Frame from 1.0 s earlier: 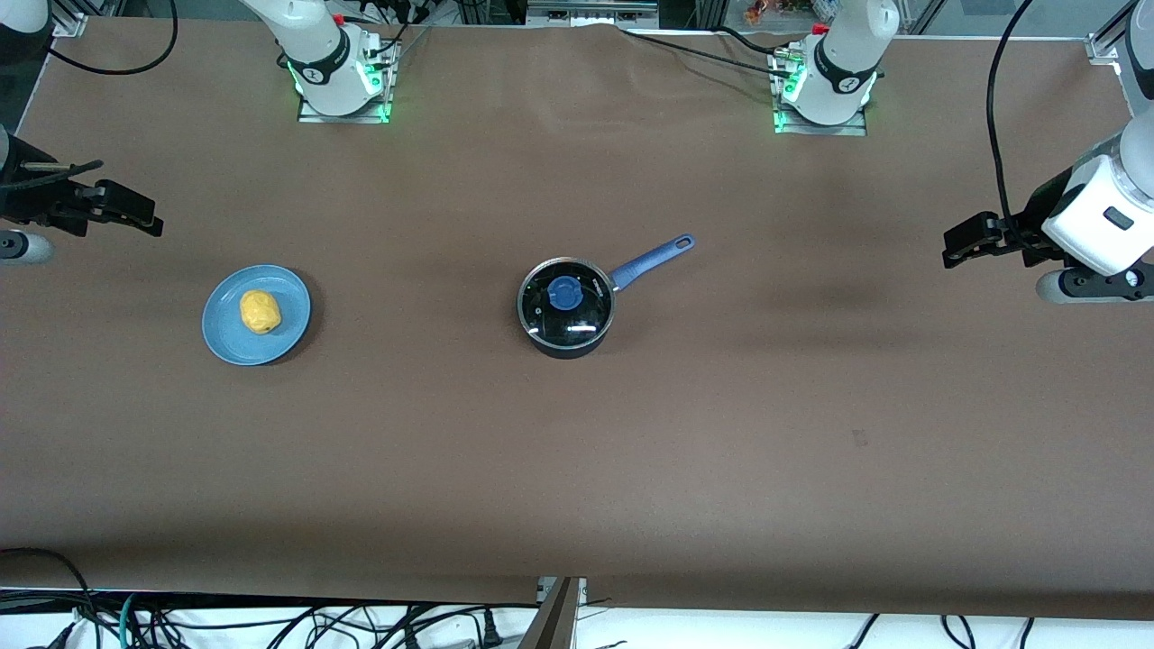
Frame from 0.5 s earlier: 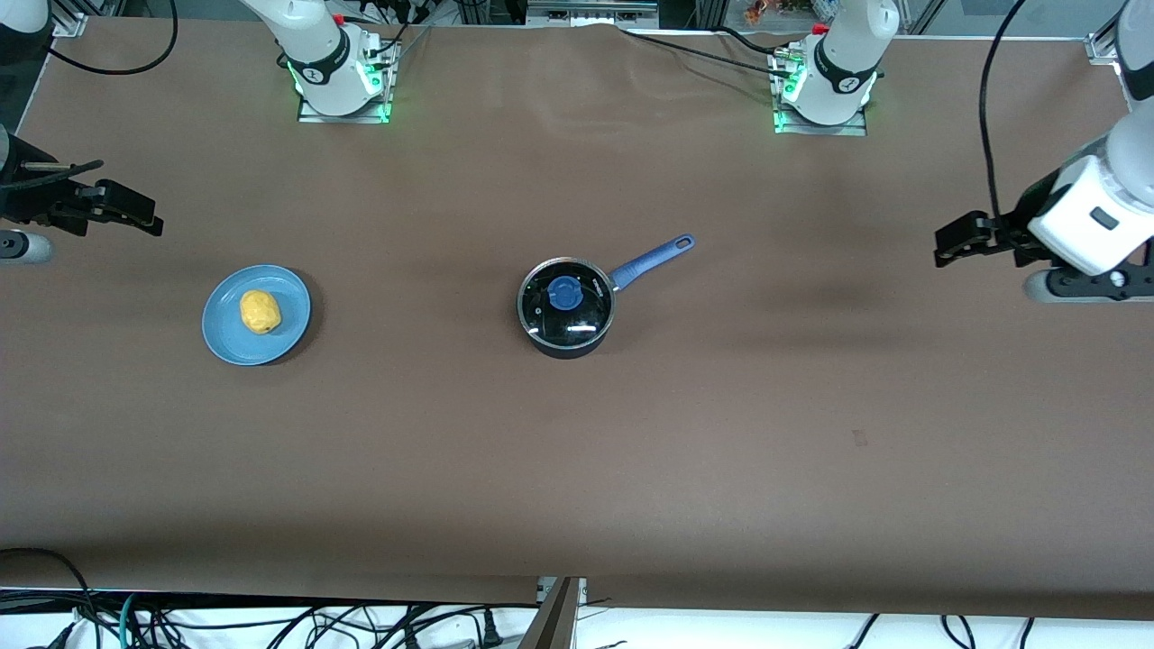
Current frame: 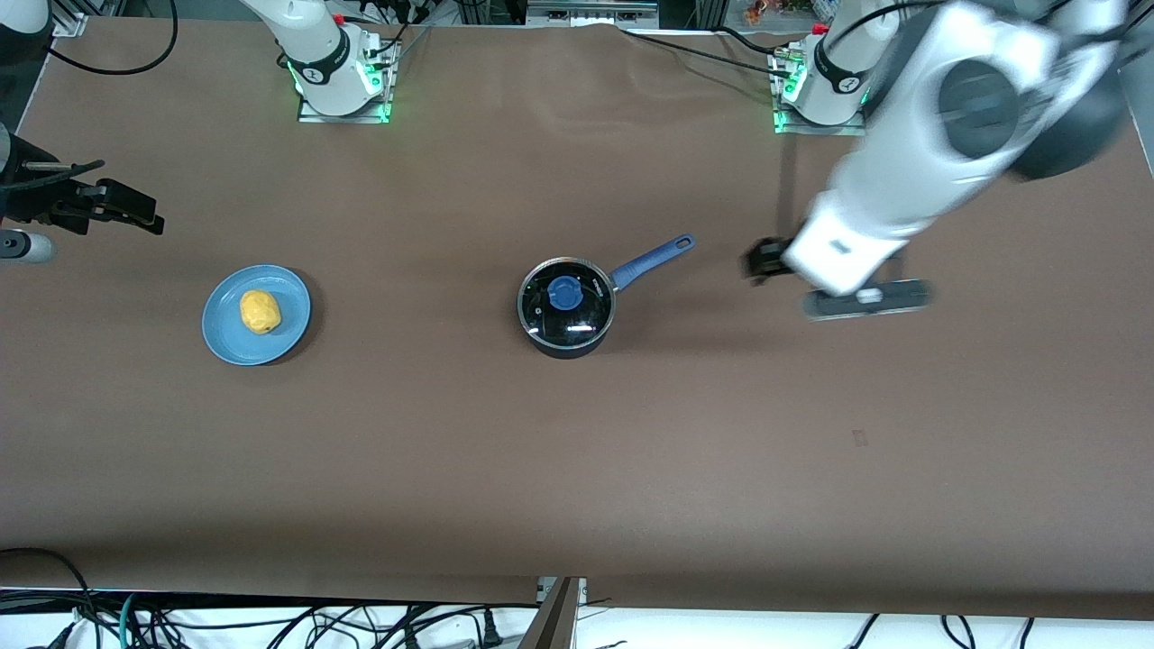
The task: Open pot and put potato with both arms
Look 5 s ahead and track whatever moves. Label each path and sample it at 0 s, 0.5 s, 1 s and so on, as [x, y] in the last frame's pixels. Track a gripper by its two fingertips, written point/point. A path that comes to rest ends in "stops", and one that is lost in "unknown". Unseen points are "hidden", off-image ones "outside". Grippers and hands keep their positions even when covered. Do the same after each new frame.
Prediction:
glass lid with blue knob: [564, 303] [564, 303] [564, 303] [564, 303] [564, 303] [631, 325] [703, 350] [788, 368] [830, 366] [826, 358] [826, 357]
yellow potato: [260, 312] [260, 312] [260, 312] [260, 312] [260, 312] [255, 308] [251, 303] [256, 293] [365, 282] [515, 289] [563, 303]
robot's left gripper: [751, 280]/[816, 273] [597, 295]/[653, 284] [546, 299]/[597, 290] [543, 300]/[594, 292] [545, 296]/[582, 289] [545, 298]/[577, 292] [589, 311]/[625, 306] [785, 357]/[821, 363] [821, 355]/[853, 362] [817, 347]/[848, 355] [830, 336]/[881, 349]
robot's right gripper: [88, 227]/[157, 228] [90, 225]/[159, 225] [128, 238]/[191, 237] [179, 304]/[233, 288] [220, 312]/[268, 296] [232, 324]/[277, 309] [239, 327]/[269, 316] [230, 304]/[265, 294] [354, 285]/[389, 286] [500, 288]/[532, 300] [544, 306]/[572, 319]

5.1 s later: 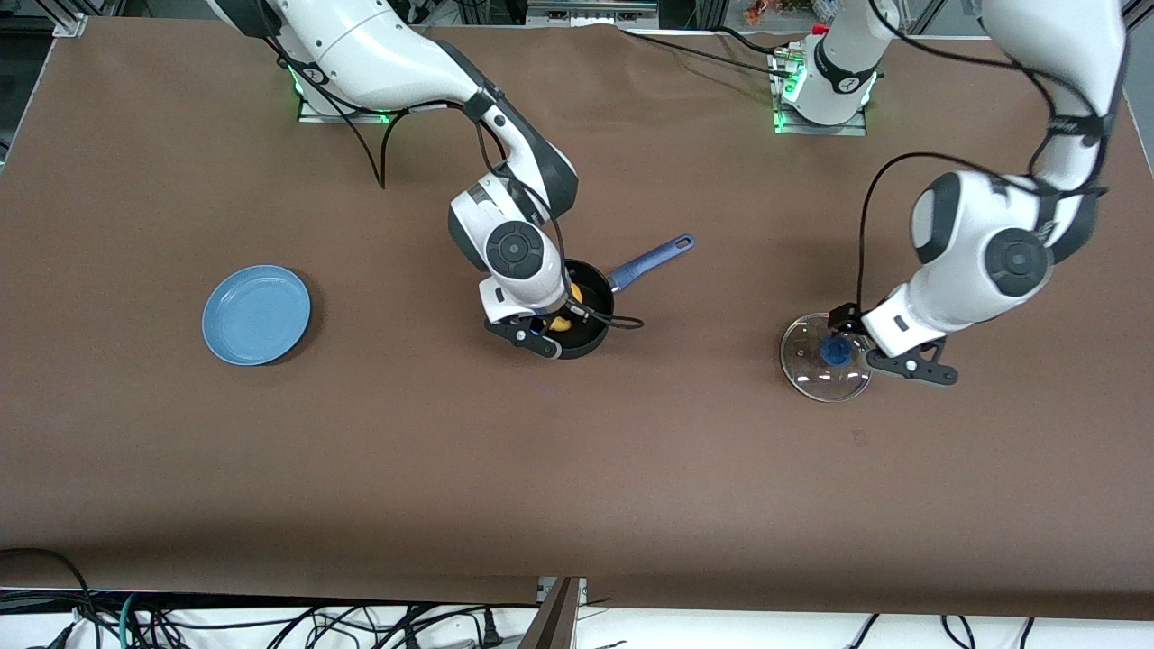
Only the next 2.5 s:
robot's left gripper: [835, 333]/[886, 346] [898, 285]/[964, 291] [957, 248]/[1030, 251] [952, 255]/[1023, 257] stops
robot's right gripper: [545, 307]/[573, 320] [555, 307]/[585, 320] [535, 309]/[579, 329] [384, 299]/[439, 324] [217, 279]/[282, 292] [153, 244]/[216, 254]

